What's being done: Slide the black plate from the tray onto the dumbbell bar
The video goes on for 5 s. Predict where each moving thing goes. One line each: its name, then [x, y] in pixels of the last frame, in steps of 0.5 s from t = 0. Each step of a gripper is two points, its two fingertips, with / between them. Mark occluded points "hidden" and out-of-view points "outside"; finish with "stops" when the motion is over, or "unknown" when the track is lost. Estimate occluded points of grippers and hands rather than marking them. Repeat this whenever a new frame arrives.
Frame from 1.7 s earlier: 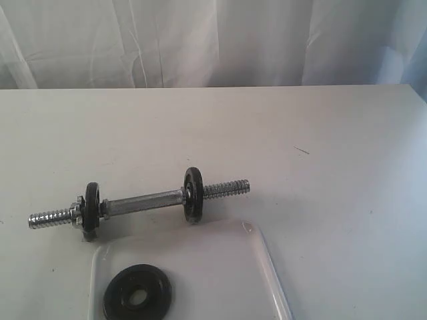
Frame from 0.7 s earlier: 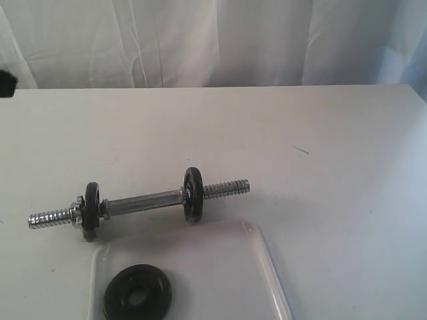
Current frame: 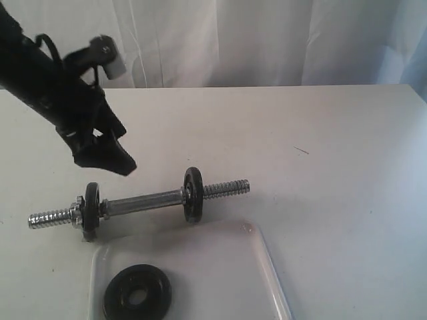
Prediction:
chrome dumbbell bar with plates: [141, 203] [141, 203] [141, 203] [141, 203] [141, 200] [146, 198] [154, 200] [156, 198] [155, 193] [133, 199] [98, 213]
robot's left gripper: [118, 136]/[133, 167] [140, 169]/[150, 208] [144, 182]/[153, 220] [148, 187]/[155, 226] [150, 205]/[153, 220] [154, 205]/[157, 221] [166, 204]/[169, 220] [167, 204]/[171, 220] [167, 190]/[172, 206] [144, 195]/[149, 211] [103, 205]/[112, 221]

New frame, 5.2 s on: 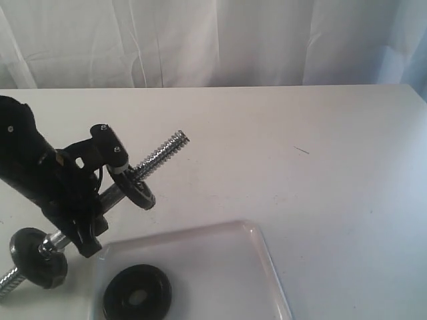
chrome dumbbell bar with plates: [90, 219] [72, 239] [66, 239] [59, 239] [59, 237] [45, 229] [41, 227] stops
robot's left gripper: [95, 212]/[105, 228] [74, 235]/[86, 252] [68, 242]/[81, 260] [57, 234]/[71, 250] [59, 232]/[73, 247] [38, 225]/[54, 237] stops
robot's right gripper: outside outside outside outside outside [304, 94]/[304, 94] [178, 221]/[220, 184] [133, 285]/[177, 231] [113, 318]/[152, 247] outside/[139, 260] outside/[140, 267]

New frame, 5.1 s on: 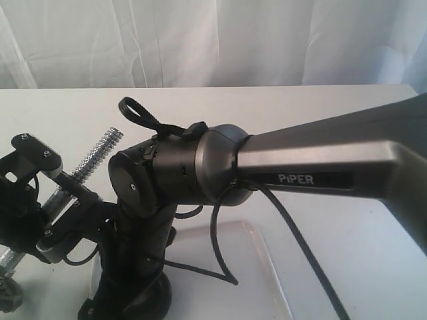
chrome dumbbell bar with plates: [41, 225] [41, 225] [41, 221] [25, 218] stops
black weight plate: [137, 295] [137, 295] [137, 295] [137, 295] [137, 295] [137, 295] [136, 295] [136, 295] [137, 295] [140, 295] [149, 295]
robot's left gripper: [37, 224]/[54, 236] [37, 224]/[54, 236] [38, 220]/[55, 231] [23, 214]/[42, 224] stops
robot's right gripper: outside/[141, 267] outside/[146, 263] outside/[148, 265] outside/[148, 265] outside/[153, 274] outside/[162, 273] outside/[155, 276] outside/[160, 271] outside/[158, 270] outside/[160, 274] outside/[170, 278]

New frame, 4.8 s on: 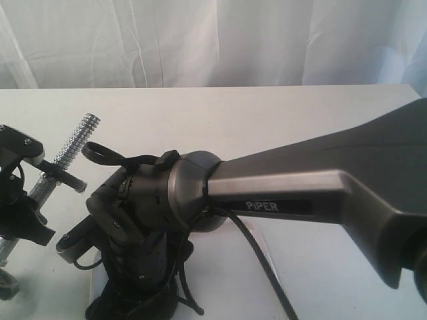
chrome dumbbell bar with plates: [25, 217] [25, 217] [25, 218] [25, 220] [40, 227] [56, 234] [68, 238] [65, 226] [62, 226] [73, 238] [73, 238]
black weight plate: [144, 295] [155, 295] [152, 273] [159, 247] [175, 197] [190, 148] [204, 129] [201, 128] [193, 122] [189, 118] [193, 135]
robot's left gripper: [23, 214]/[42, 222] [23, 214]/[42, 223] [23, 215]/[42, 224] [23, 218]/[42, 226] [40, 224]/[58, 235] [57, 230]/[72, 244] [68, 232]/[82, 247] [71, 225]/[84, 241] [66, 219]/[81, 236] [82, 228]/[94, 247] [82, 227]/[94, 246]
robot's right gripper: outside/[168, 278] outside/[176, 276] [117, 300]/[175, 255] [119, 267]/[179, 235] [117, 205]/[178, 192] [150, 151]/[199, 160] [178, 124]/[221, 139] [178, 125]/[219, 138] [165, 111]/[203, 130] [165, 112]/[203, 129] [168, 128]/[205, 145]

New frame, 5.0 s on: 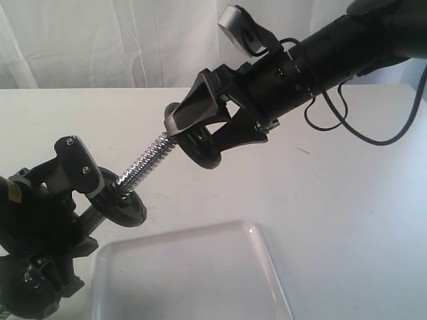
black weight plate: [193, 135] [186, 127] [183, 128] [175, 137] [161, 150] [154, 154] [152, 155] [152, 155] [151, 158] [149, 161] [132, 201]
robot's right gripper: [168, 128]/[205, 145] [163, 123]/[198, 141] [159, 117]/[194, 138] [149, 129]/[185, 147] [135, 144]/[174, 158] [125, 152]/[164, 165] [125, 152]/[163, 164] [124, 151]/[163, 164] [121, 145]/[163, 163] [120, 145]/[163, 162] [140, 91]/[176, 121]

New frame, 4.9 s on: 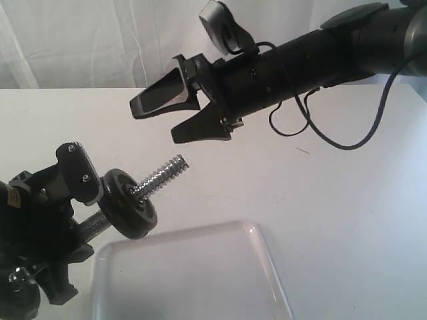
chrome dumbbell bar with plates: [73, 241] [75, 239] [76, 237] [72, 238] [64, 241] [56, 244] [83, 216] [112, 198] [137, 199] [147, 202] [146, 202]
black weight plate: [131, 201] [135, 201] [138, 200] [134, 201] [126, 204] [117, 208] [144, 191] [170, 178] [195, 184] [204, 190] [203, 191]
robot's left gripper: [80, 230]/[91, 250] [79, 230]/[90, 251] [83, 224]/[94, 245] [84, 222]/[95, 243] [65, 256]/[73, 279] [60, 230]/[71, 249] [90, 203]/[98, 221] [121, 188]/[127, 206] [148, 188]/[153, 206] [156, 192]/[160, 211] [156, 192]/[160, 211]
robot's right gripper: [133, 113]/[170, 139] [149, 82]/[185, 113] [199, 133]/[214, 136] [249, 169]/[249, 169] [266, 207]/[266, 207] [289, 231]/[289, 231] [295, 241]/[295, 241] [295, 244]/[296, 244] [307, 272]/[307, 272] [316, 298]/[316, 298] [317, 305]/[317, 305]

